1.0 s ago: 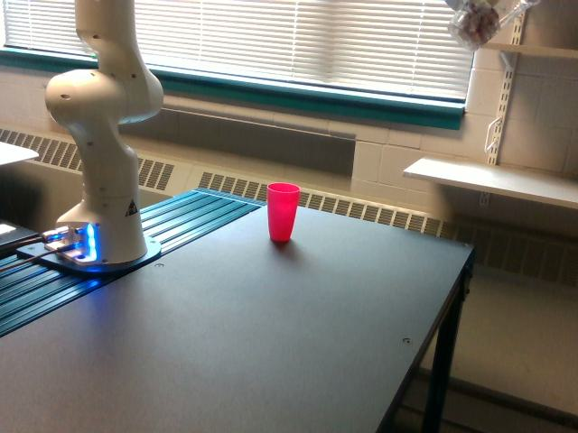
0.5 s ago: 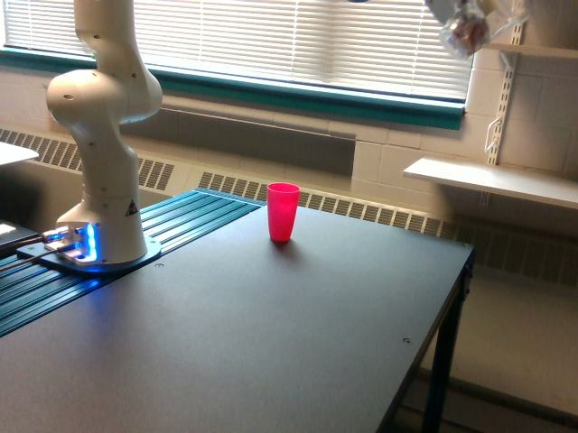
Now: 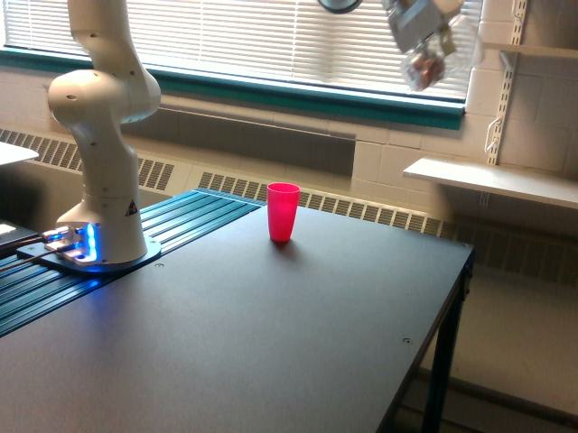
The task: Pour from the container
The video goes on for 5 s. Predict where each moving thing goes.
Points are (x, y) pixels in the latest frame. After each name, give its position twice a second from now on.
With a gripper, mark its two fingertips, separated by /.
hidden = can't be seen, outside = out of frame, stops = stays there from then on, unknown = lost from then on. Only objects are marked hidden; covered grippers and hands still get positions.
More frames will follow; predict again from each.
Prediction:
clear plastic cup: (440, 53) (406, 76) (371, 86) (335, 96) (301, 106) (276, 118) (264, 132) (259, 145) (266, 154) (269, 159) (270, 158)
small red and white pieces: (426, 69) (389, 88) (354, 97) (319, 105) (285, 113) (261, 125) (249, 139) (245, 151) (255, 161) (260, 166) (267, 168)
gripper: (445, 59)/(443, 60) (406, 82)/(404, 82) (366, 93)/(364, 93) (333, 98)/(332, 99) (303, 107)/(301, 107) (277, 120)/(275, 120) (264, 134)/(262, 134) (260, 145)/(258, 145) (267, 155)/(266, 154) (269, 160)/(267, 160) (269, 160)/(268, 159)

